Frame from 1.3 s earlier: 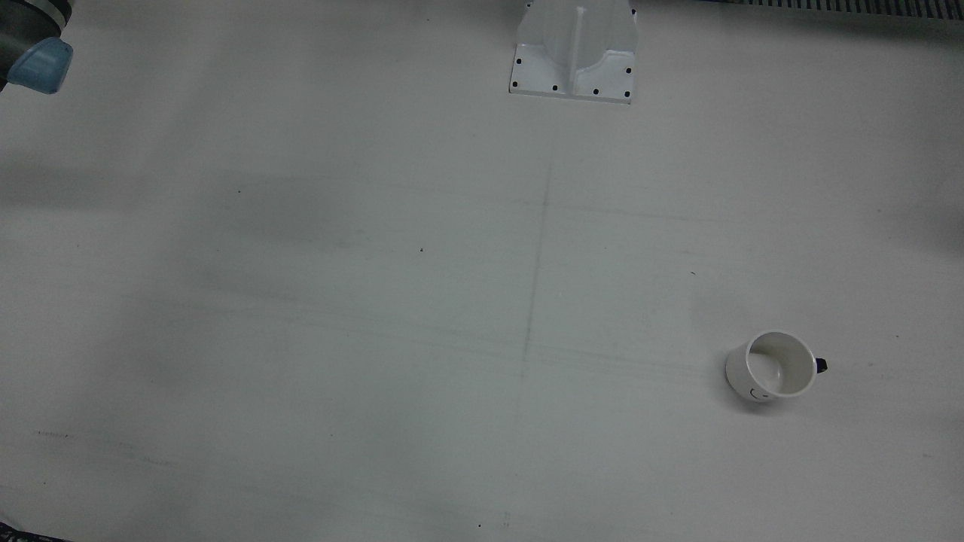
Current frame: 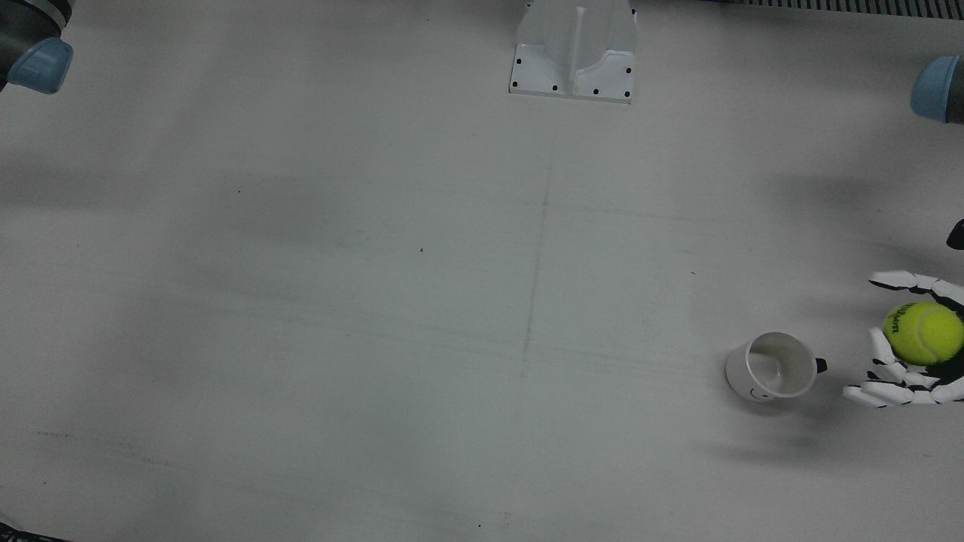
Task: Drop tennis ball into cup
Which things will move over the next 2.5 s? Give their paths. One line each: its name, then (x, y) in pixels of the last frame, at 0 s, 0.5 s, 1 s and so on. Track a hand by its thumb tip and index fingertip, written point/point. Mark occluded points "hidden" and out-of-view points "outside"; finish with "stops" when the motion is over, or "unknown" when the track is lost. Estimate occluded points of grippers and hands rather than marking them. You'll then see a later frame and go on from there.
yellow tennis ball: (923, 333) (870, 336) (816, 339) (799, 352) (781, 366) (771, 373)
five-fingered robot hand: (871, 279)/(875, 331) (825, 288)/(825, 332) (779, 297)/(774, 333) outside outside outside

